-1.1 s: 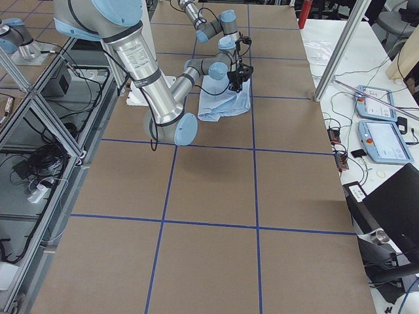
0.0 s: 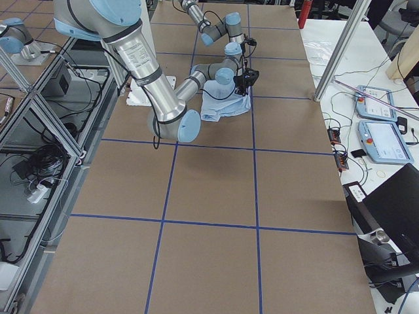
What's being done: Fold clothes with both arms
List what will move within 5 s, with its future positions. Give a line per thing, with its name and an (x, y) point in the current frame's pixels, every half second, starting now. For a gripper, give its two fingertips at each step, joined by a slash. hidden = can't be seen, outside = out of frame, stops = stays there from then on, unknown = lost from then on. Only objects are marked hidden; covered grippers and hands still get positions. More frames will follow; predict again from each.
robot's left gripper: (244, 74)/(244, 74) (244, 74)/(245, 74) (243, 73)/(246, 75) (245, 66)/(250, 69) (251, 43)/(254, 46) (251, 13)/(248, 19) outside/(242, 5) outside/(242, 5) outside/(237, 3) outside outside
robot's right gripper: (245, 96)/(245, 96) (246, 97)/(246, 97) (248, 94)/(245, 99) (255, 93)/(249, 104) (261, 115)/(259, 127) (252, 143)/(256, 158) (239, 172)/(247, 190) (236, 179)/(243, 198) (238, 181)/(241, 201) (233, 186)/(233, 208) (222, 195)/(220, 217)

